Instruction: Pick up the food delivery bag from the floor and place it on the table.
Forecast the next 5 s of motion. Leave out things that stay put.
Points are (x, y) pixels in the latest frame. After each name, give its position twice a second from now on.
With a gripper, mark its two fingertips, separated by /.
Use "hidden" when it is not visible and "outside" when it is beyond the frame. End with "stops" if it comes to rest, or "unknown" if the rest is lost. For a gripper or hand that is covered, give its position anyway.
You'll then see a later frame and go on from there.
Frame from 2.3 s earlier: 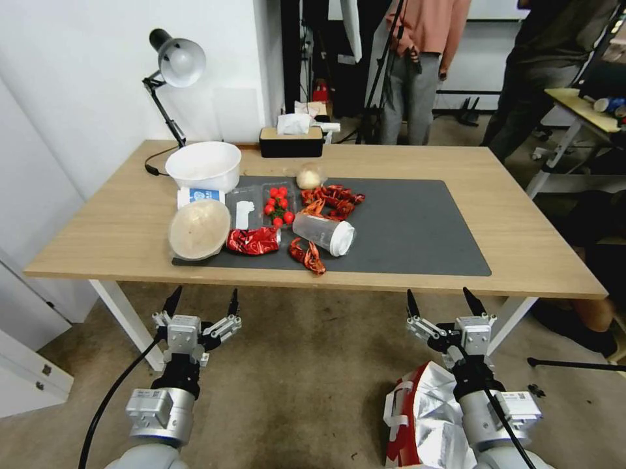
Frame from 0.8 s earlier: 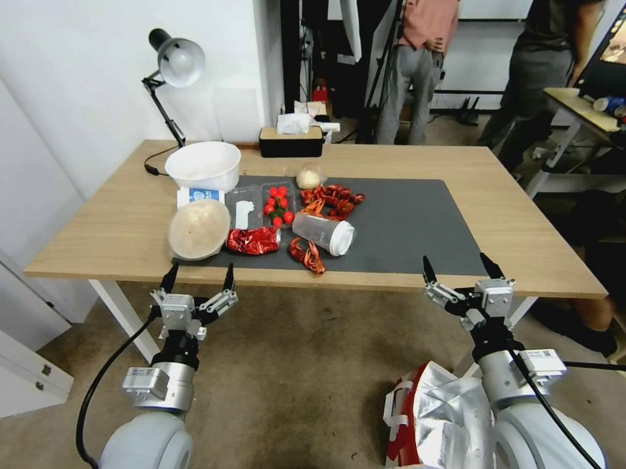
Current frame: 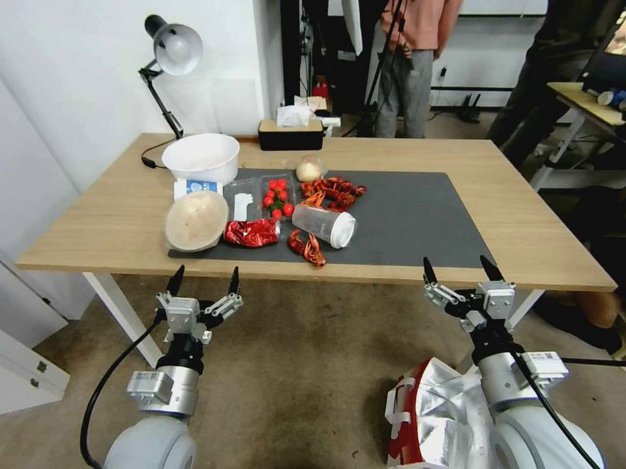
red and white delivery bag: (441, 419) (444, 417) (446, 415) (449, 413) (452, 411) (454, 409) (457, 408) (461, 406) (464, 404) (468, 402) (471, 401)

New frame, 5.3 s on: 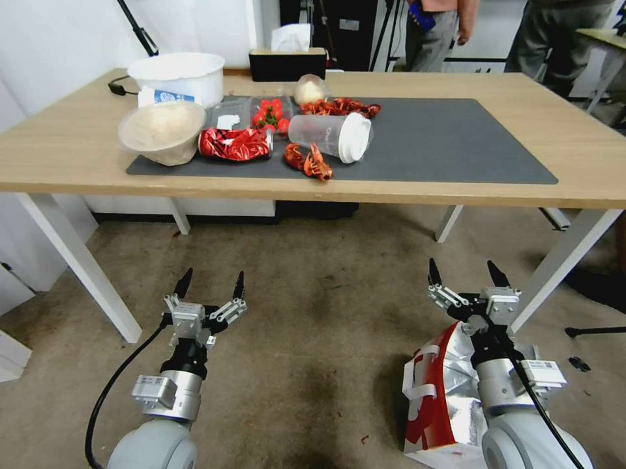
red and white delivery bag: (473, 400) (477, 398) (481, 396) (485, 395) (490, 394) (494, 393) stops
robot's left gripper: (194, 269)/(243, 272) (196, 270)/(245, 274) (197, 270)/(246, 274) (196, 269)/(246, 272) (198, 269)/(247, 272) (193, 268)/(243, 271) (185, 266)/(237, 267) (183, 273)/(233, 272) (177, 276)/(227, 274) stops
robot's right gripper: (489, 262)/(433, 260) (488, 263)/(432, 261) (489, 263)/(433, 261) (493, 261)/(437, 260) (492, 262)/(435, 261) (493, 263)/(436, 262) (495, 268)/(438, 266) (521, 274)/(461, 274) (570, 296)/(508, 295) (593, 315)/(531, 313) (601, 330)/(541, 327)

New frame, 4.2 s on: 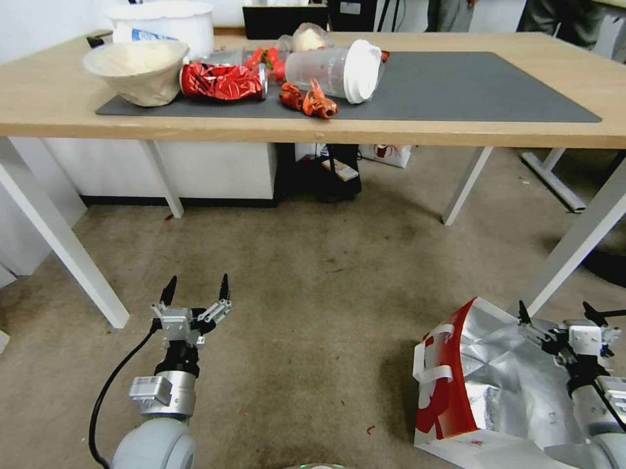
red and white delivery bag: (495, 393) (495, 393) (495, 393) (495, 392) (495, 392) (491, 389) (478, 376) (462, 369) (452, 370) (448, 375) (445, 377)
robot's left gripper: (178, 276)/(227, 274) (177, 277)/(226, 275) (176, 279)/(225, 276) (176, 278)/(224, 276) (173, 278)/(222, 275) (172, 279)/(221, 275) (168, 275)/(218, 272) (164, 270)/(215, 268) (160, 266)/(212, 264) stops
robot's right gripper: (583, 302)/(521, 301) (597, 323)/(536, 319) (596, 331)/(537, 328) (576, 339)/(526, 336) (559, 340)/(540, 339) (549, 340)/(549, 340) (524, 314)/(524, 314) (465, 275)/(465, 275) (431, 247)/(431, 247) (430, 260)/(430, 260) (433, 264)/(433, 264)

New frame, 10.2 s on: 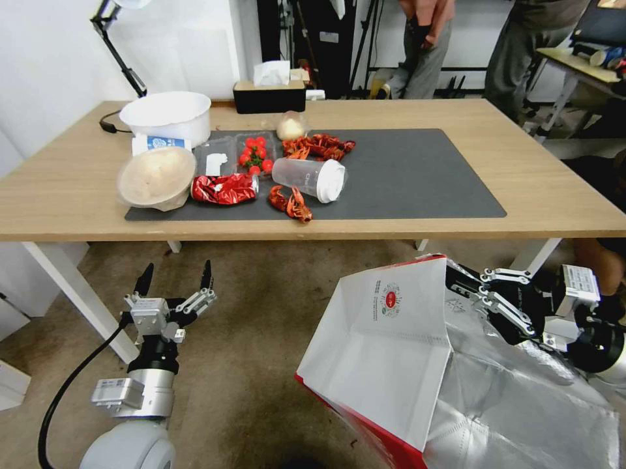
red and white delivery bag: (446, 378) (447, 378) (447, 377) (447, 377) (447, 376) (446, 375) (446, 375) (445, 363) (440, 332) (435, 282) (444, 226)
robot's left gripper: (154, 264)/(209, 261) (155, 264)/(210, 261) (155, 263)/(210, 261) (156, 264)/(211, 261) (157, 264)/(212, 262) (157, 265)/(211, 263) (158, 261)/(212, 259) (159, 259)/(213, 257) (168, 260)/(222, 260) (172, 262)/(224, 263) (176, 264)/(229, 266)
robot's right gripper: (432, 267)/(432, 267) (434, 267)/(433, 267) (434, 266)/(434, 266) (434, 265)/(434, 265) (435, 262)/(435, 263) (435, 264)/(435, 264) (436, 263)/(436, 263) (438, 254)/(438, 255) (452, 197)/(452, 197) (472, 133)/(472, 133) (513, 81)/(513, 81)

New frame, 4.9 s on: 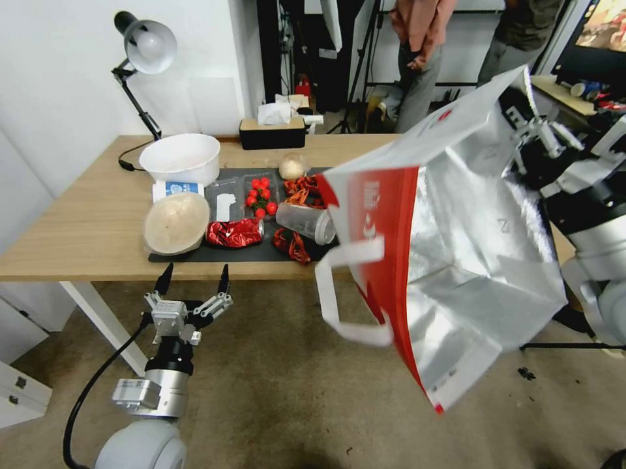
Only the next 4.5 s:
red and white delivery bag: (442, 231) (450, 207) (459, 184) (450, 175) (442, 166) (430, 161) (431, 162) (440, 162) stops
robot's left gripper: (175, 264)/(228, 265) (183, 266)/(236, 268) (182, 266)/(234, 269) (183, 266)/(236, 269) (183, 266)/(236, 269) (180, 267)/(232, 269) (177, 266)/(230, 267) (171, 269)/(224, 269) (171, 273)/(222, 273) (171, 276)/(222, 276)
robot's right gripper: (505, 89)/(504, 89) (543, 67)/(543, 67) (546, 79)/(546, 79) (546, 89)/(546, 89) (549, 97)/(535, 88) (558, 110)/(527, 93) (554, 126)/(510, 120) (529, 181)/(476, 183) (515, 238)/(462, 242) (500, 267)/(451, 268)

